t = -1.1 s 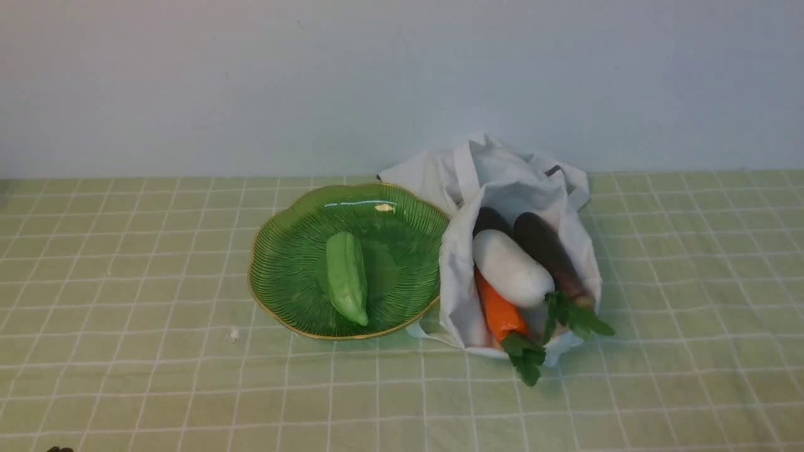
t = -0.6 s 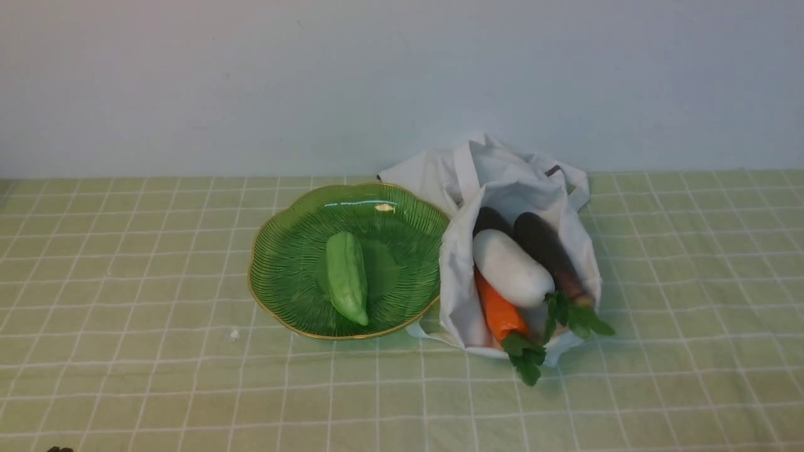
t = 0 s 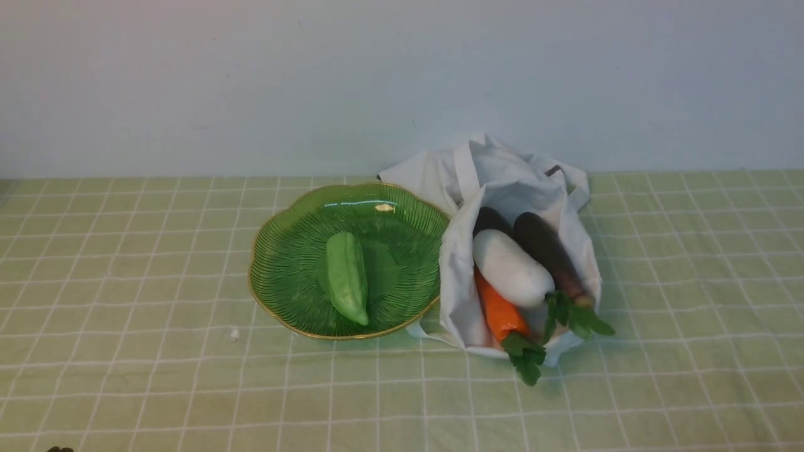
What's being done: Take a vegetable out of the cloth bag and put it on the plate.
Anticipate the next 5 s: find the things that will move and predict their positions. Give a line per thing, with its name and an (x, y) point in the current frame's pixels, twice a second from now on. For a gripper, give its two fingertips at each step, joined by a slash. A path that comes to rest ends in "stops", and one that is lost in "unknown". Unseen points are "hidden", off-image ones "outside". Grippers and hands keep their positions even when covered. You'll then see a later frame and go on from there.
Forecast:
white radish with green leaves: (524, 277) (524, 277) (524, 277) (524, 277) (524, 277) (533, 267) (560, 237) (551, 214) (413, 248) (387, 269) (382, 270)
robot's right gripper: outside outside outside (774, 344)/(775, 344) (582, 309)/(590, 308) (491, 272)/(527, 257) (509, 297)/(539, 279) (515, 210)/(557, 200) (377, 253)/(413, 244) (392, 196)/(442, 176) outside

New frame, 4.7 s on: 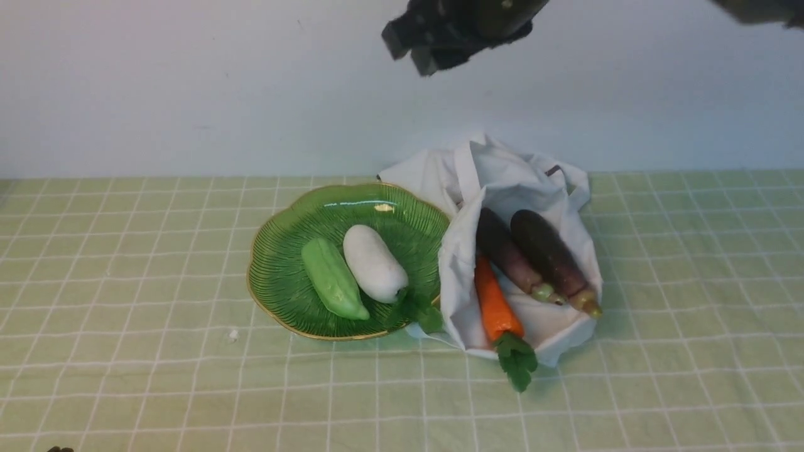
robot's right gripper: (428, 54)/(459, 42) (775, 139)/(775, 139) outside outside (803, 383)/(803, 383) outside outside stops

